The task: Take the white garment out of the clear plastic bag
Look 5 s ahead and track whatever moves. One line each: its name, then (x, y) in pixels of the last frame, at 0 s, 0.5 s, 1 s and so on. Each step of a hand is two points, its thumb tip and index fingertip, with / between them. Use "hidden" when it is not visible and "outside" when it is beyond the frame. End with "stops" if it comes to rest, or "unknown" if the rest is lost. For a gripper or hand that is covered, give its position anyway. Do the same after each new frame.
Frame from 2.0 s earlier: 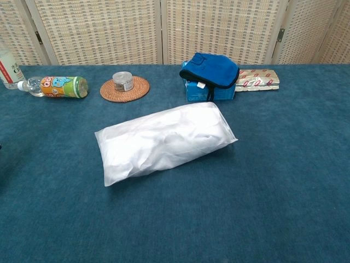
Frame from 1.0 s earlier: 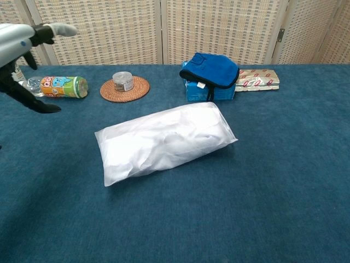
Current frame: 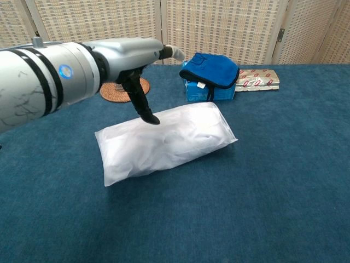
clear plastic bag: (163, 141) (163, 141) (163, 141) (163, 141) (157, 138) (157, 138) (157, 138) (157, 138) (157, 138) (158, 138) (161, 127)
white garment: (165, 140) (165, 140) (165, 140) (165, 140) (160, 138) (160, 138) (160, 138) (160, 138) (161, 138) (161, 137) (164, 126)
left robot hand: (159, 123)/(183, 59) (160, 142)/(180, 86) (159, 151)/(176, 100) (150, 155)/(167, 105) (130, 146)/(147, 98) (146, 139)/(165, 89) (145, 146)/(165, 102) (145, 156)/(167, 112) (149, 157)/(171, 113) (155, 150)/(171, 111) (159, 135)/(172, 98)

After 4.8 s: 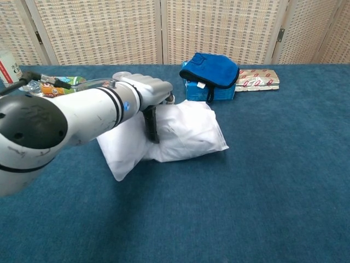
clear plastic bag: (159, 135) (164, 116) (170, 99) (178, 92) (183, 89) (184, 86) (189, 82) (190, 79) (189, 77) (185, 90) (196, 110)
white garment: (162, 134) (167, 115) (173, 98) (181, 90) (186, 88) (187, 84) (192, 80) (194, 77) (193, 76) (189, 87) (199, 106)
left robot hand: (157, 142)/(171, 107) (162, 125)/(173, 85) (168, 109)/(179, 65) (176, 102)/(187, 56) (182, 100)/(191, 54) (182, 98)/(187, 49) (186, 95)/(190, 44) (188, 91)/(194, 41) (187, 90)/(192, 40) (179, 103)/(184, 51) (164, 118)/(182, 67)
right robot hand: outside outside outside (317, 61)/(308, 21) (279, 59)/(268, 20) (270, 69)/(257, 32) (265, 72)/(246, 29) (257, 73)/(228, 28) (250, 69)/(222, 28) (247, 68)/(227, 33) (243, 72)/(226, 45)

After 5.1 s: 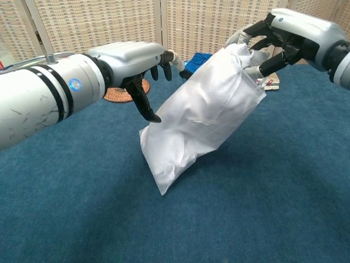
clear plastic bag: (199, 115) (198, 119) (198, 124) (197, 129) (198, 128) (199, 127) stops
white garment: (202, 110) (201, 116) (200, 121) (200, 127) (201, 125) (202, 124) (203, 125) stops
left robot hand: (160, 121)/(182, 71) (157, 125)/(179, 78) (160, 134)/(180, 94) (156, 142)/(177, 107) (155, 159)/(181, 124) (157, 173)/(180, 142) (161, 181)/(184, 149) (162, 184)/(181, 156) (159, 187)/(174, 161) (156, 187)/(176, 156) (158, 185)/(179, 153)
right robot hand: (242, 73)/(226, 48) (238, 85)/(225, 60) (238, 95)/(227, 73) (240, 104)/(231, 84) (242, 101)/(234, 81) (244, 99)/(237, 79) (245, 100)/(238, 80) (246, 101)/(239, 80) (246, 101)/(239, 81) (247, 102)/(240, 82) (248, 103)/(241, 83)

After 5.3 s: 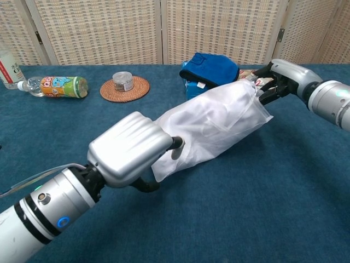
clear plastic bag: (202, 129) (202, 129) (202, 129) (202, 129) (203, 129) (204, 128) (205, 127) (207, 126) (208, 125) (193, 127) (170, 126)
white garment: (205, 127) (205, 127) (206, 127) (206, 127) (206, 127) (207, 126) (208, 126) (213, 124) (231, 122) (263, 114) (286, 113)
left robot hand: (159, 186)/(174, 159) (157, 180)/(167, 157) (156, 178)/(164, 157) (156, 179)/(163, 159) (156, 176)/(164, 157) (157, 168)/(164, 153) (157, 161)/(161, 151) (152, 155)/(152, 149) (138, 145)/(136, 139) (116, 132)/(114, 125) (93, 123)/(92, 117)
right robot hand: (249, 104)/(243, 83) (250, 105)/(243, 84) (250, 106)/(244, 85) (250, 107)/(244, 87) (250, 108)/(244, 88) (251, 110)/(245, 89) (252, 111)/(247, 91) (261, 111)/(258, 90) (282, 107)/(280, 86) (312, 87)/(313, 68) (337, 71)/(337, 52)

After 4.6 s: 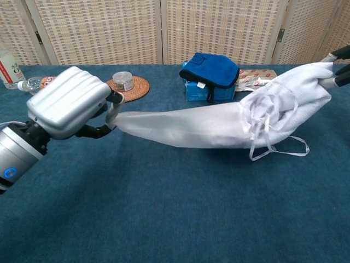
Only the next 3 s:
clear plastic bag: (189, 127) (166, 126) (148, 124) (141, 124) (141, 124) (138, 133) (138, 135)
white garment: (270, 112) (290, 113) (299, 113) (296, 118) (292, 121) stops
left robot hand: (111, 129)/(110, 122) (88, 122)/(88, 115) (72, 116)/(72, 109) (66, 118)/(83, 81) (64, 115)/(89, 56) (56, 102)/(68, 46) (13, 104)/(23, 52)
right robot hand: (319, 83)/(320, 64) (341, 69)/(342, 49) (349, 61)/(349, 41) (338, 67)/(339, 42) (321, 76)/(321, 33) (312, 99)/(302, 50) (332, 118)/(315, 64)

